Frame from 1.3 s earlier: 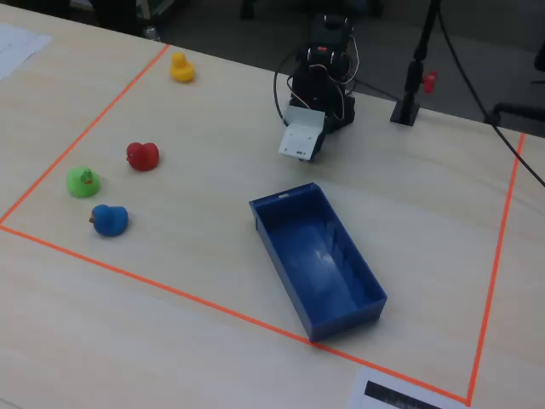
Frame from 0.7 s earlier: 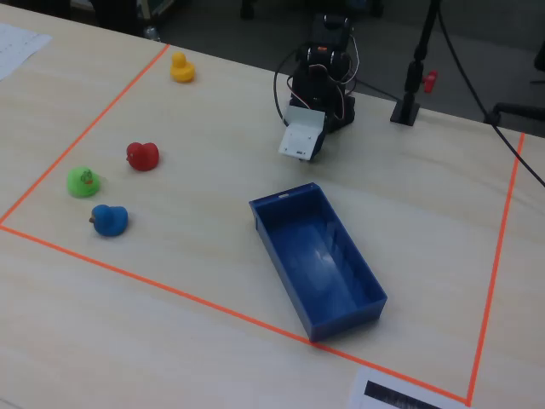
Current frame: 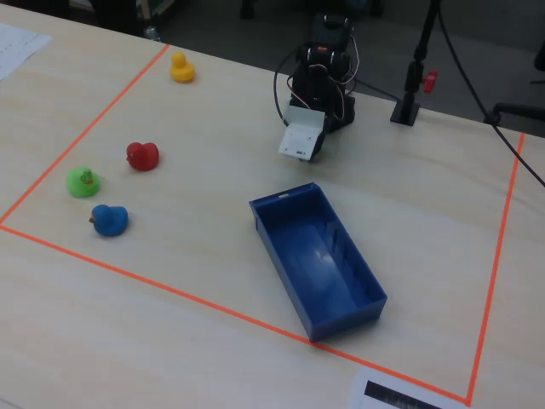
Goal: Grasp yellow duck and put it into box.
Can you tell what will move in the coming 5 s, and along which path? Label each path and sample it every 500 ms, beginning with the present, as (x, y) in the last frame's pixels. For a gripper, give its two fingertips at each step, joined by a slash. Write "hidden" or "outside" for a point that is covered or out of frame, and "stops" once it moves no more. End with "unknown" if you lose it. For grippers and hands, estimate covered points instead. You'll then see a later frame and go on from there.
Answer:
gripper: (304, 162)/(304, 162) (304, 162)/(304, 162) (304, 162)/(304, 162) (304, 162)/(305, 162) (272, 159)/(272, 159) (172, 104)/(173, 104) (150, 21)/(149, 22) (181, 5)/(172, 8) (167, 32)/(147, 40) (174, 43)/(151, 56) (187, 54)/(166, 69)

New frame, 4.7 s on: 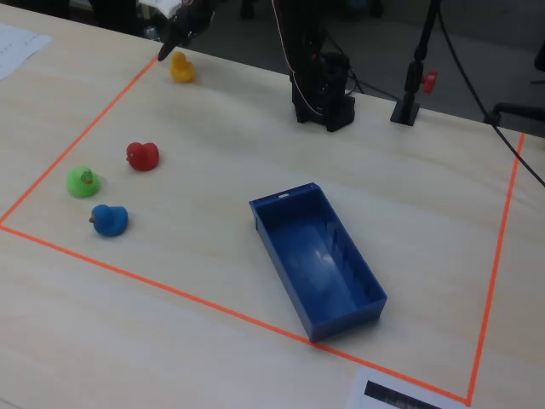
yellow rubber duck: (182, 68) (182, 68) (189, 64) (170, 63) (205, 97) (279, 154) (308, 195) (306, 225) (304, 256) (304, 262) (304, 262)
gripper: (182, 47)/(160, 61) (186, 55)/(165, 71) (186, 58)/(183, 60) (171, 52)/(169, 54) (191, 94)/(191, 96) (271, 154)/(275, 155) (307, 222)/(312, 223) (265, 236)/(287, 242) (249, 171)/(249, 171) (293, 157)/(293, 157) (302, 161)/(302, 161)

